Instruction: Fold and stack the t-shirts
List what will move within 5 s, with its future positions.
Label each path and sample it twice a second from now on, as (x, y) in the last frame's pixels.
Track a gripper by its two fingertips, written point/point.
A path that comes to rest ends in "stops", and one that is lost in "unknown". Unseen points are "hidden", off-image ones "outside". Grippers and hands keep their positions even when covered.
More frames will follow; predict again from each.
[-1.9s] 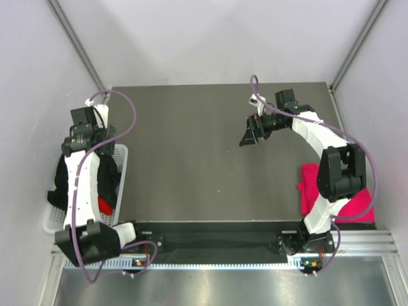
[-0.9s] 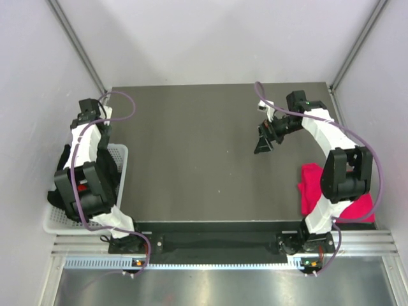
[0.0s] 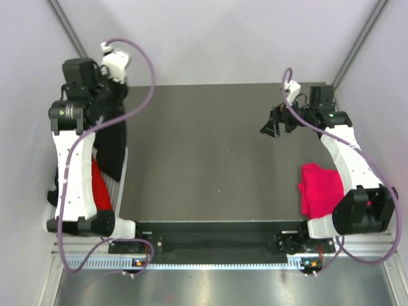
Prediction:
black t-shirt: (107, 140) (167, 137) (183, 143) (202, 143) (208, 151) (207, 156) (207, 156) (207, 156) (204, 156) (212, 156) (216, 155)
robot's left gripper: (120, 94)/(120, 94) (163, 87)/(163, 87) (220, 108)/(220, 108) (241, 98)/(241, 98) (217, 95)/(225, 105) (160, 148)/(166, 155) (161, 160)/(166, 166) (164, 161)/(165, 161) (164, 153)/(164, 153) (153, 144)/(153, 144) (149, 123)/(149, 123)
robot's right gripper: (262, 130)/(276, 121) (282, 122)/(294, 118) (287, 118)/(305, 104) (285, 127)/(303, 112) (276, 150)/(290, 132) (265, 170)/(272, 152) (257, 169)/(264, 151) (254, 171)/(260, 154) (250, 157)/(252, 153) (268, 132)/(268, 132) (279, 145)/(279, 145)

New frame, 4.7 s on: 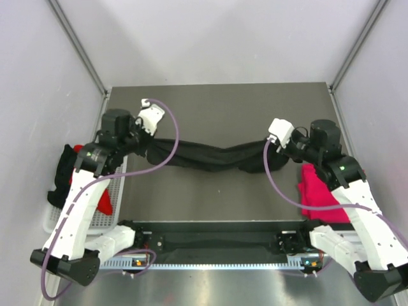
black t-shirt: (215, 156) (217, 154) (220, 155) (220, 155) (220, 155) (220, 155) (220, 155) (220, 155) (220, 155) (217, 155) (222, 164)
robot's left gripper: (151, 140)/(151, 140) (155, 107)/(155, 107) (143, 112)/(147, 114) (139, 138)/(142, 140) (138, 143)/(142, 144) (142, 144)/(147, 146) (156, 146)/(162, 148) (156, 143)/(162, 145) (156, 144)/(161, 146) (156, 144)/(162, 146) (164, 143)/(169, 146)
robot's right gripper: (278, 139)/(278, 139) (272, 125)/(274, 123) (270, 146)/(274, 138) (270, 185)/(271, 179) (267, 172)/(267, 172) (271, 154)/(271, 153) (263, 172)/(264, 165) (260, 181)/(261, 174) (255, 172)/(255, 172) (263, 156)/(263, 156) (262, 155)/(263, 154)

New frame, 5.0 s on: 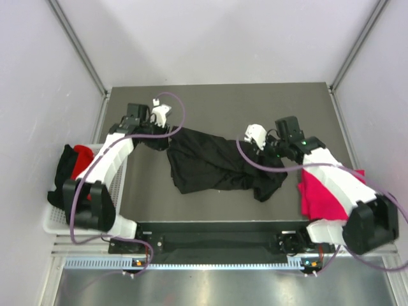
black t-shirt: (222, 164) (222, 164) (222, 164) (217, 156) (211, 151) (213, 154) (214, 159) (215, 162) stops
robot's left gripper: (163, 144)/(169, 146) (169, 122)/(175, 123) (174, 129)/(176, 129) (168, 123)/(168, 123) (152, 105)/(152, 105) (137, 90)/(137, 90) (161, 116)/(161, 116) (163, 121)/(169, 123) (176, 135)/(178, 135) (178, 138)/(183, 140) (175, 137)/(179, 139)
robot's right gripper: (263, 155)/(263, 155) (261, 138)/(262, 138) (262, 138)/(263, 137) (274, 127)/(274, 127) (288, 129)/(288, 128) (304, 115)/(304, 115) (291, 136)/(291, 136) (285, 131)/(285, 131) (282, 132)/(282, 132) stops

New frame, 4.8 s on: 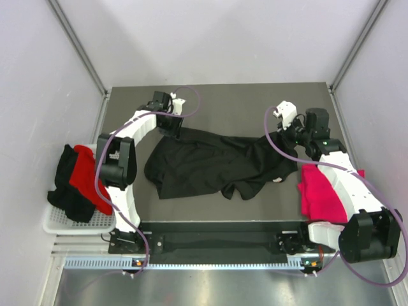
robot's left gripper: (174, 137)/(179, 138) (174, 141)/(179, 143) (177, 143)/(181, 144) (178, 142)/(182, 144) (181, 128)/(186, 130) (172, 132)/(179, 136) (175, 137)/(180, 140) (176, 141)/(181, 144) (177, 146)/(182, 148) (179, 146)/(179, 146) (169, 122)/(169, 122)
robot's right gripper: (280, 134)/(281, 134) (281, 135)/(281, 134) (280, 136)/(281, 136) (280, 137)/(281, 137) (281, 137)/(281, 137) (281, 138)/(281, 138) (281, 140)/(281, 140) (281, 140)/(281, 140) (281, 140)/(282, 140) (282, 140)/(282, 140) (287, 126)/(288, 125)

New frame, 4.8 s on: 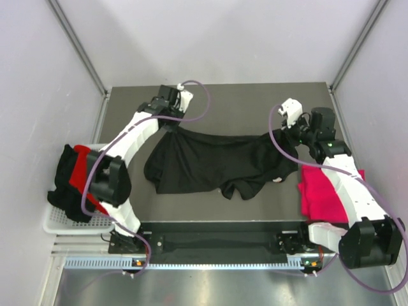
black t-shirt: (217, 161) (215, 153) (215, 143) (223, 137) (227, 141) (228, 140) (242, 109) (244, 145) (229, 169) (222, 178) (220, 164)
robot's left gripper: (174, 128)/(174, 128) (150, 117)/(150, 117) (116, 87)/(116, 87) (103, 82)/(103, 82) (101, 91)/(101, 91) (142, 99)/(142, 99) (124, 90)/(124, 90) (90, 90)/(90, 90) (145, 122)/(145, 122) (158, 132)/(158, 132) (152, 119)/(152, 119)
robot's right gripper: (284, 131)/(285, 131) (295, 130)/(295, 130) (318, 102)/(319, 102) (353, 96)/(353, 96) (386, 94)/(386, 94) (325, 74)/(325, 74) (351, 86)/(351, 86) (398, 116)/(398, 116) (312, 113)/(312, 113) (290, 118)/(290, 118) (275, 99)/(275, 99)

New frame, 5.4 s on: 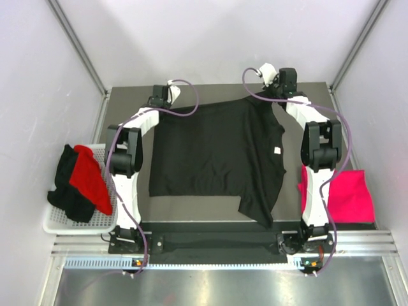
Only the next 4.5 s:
robot's left gripper: (154, 112)/(154, 112) (142, 104)/(151, 108) (157, 144)/(162, 146) (159, 169)/(163, 171) (154, 180)/(157, 182) (149, 179)/(152, 182) (149, 159)/(155, 162) (150, 175)/(154, 179) (149, 175)/(154, 178) (148, 173)/(152, 176)
robot's right gripper: (273, 91)/(273, 91) (274, 96)/(281, 91) (273, 128)/(277, 124) (274, 161)/(277, 158) (275, 170)/(278, 167) (282, 167)/(285, 164) (285, 163)/(289, 159) (285, 182)/(287, 175) (282, 206)/(281, 198) (275, 216)/(272, 210)

